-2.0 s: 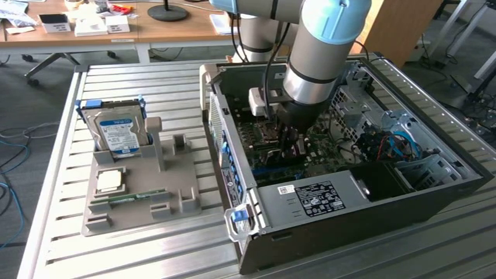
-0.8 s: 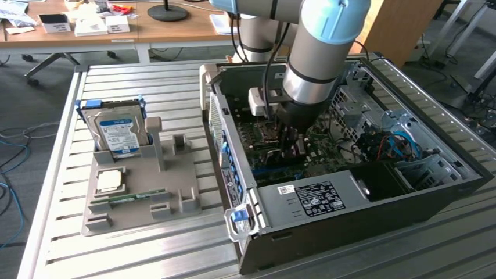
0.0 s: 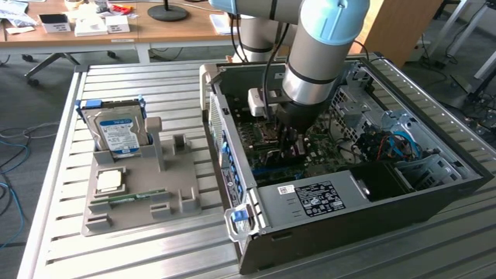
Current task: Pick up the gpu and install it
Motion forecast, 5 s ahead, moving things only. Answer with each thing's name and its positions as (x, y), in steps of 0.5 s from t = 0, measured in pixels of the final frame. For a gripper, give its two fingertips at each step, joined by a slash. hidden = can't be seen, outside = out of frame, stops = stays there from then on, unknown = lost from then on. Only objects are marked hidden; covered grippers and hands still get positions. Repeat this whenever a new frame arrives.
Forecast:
gripper: (279, 153)/(282, 159) (279, 153)/(282, 159) (279, 153)/(282, 160) (279, 153)/(282, 160) (279, 153)/(281, 160) (279, 153)/(281, 160) (279, 153)/(281, 160) (279, 152)/(282, 161) (279, 151)/(282, 160) (280, 147)/(283, 156) (282, 142)/(285, 152)

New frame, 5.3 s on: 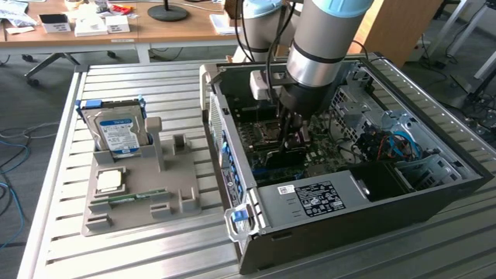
gripper: (282, 140)/(286, 149) (283, 138)/(286, 147) (283, 138)/(286, 147) (283, 136)/(287, 146) (283, 136)/(287, 145) (284, 134)/(287, 144) (284, 134)/(287, 144) (284, 134)/(287, 144) (284, 135)/(287, 143) (285, 138)/(286, 140) (285, 139)/(285, 139)

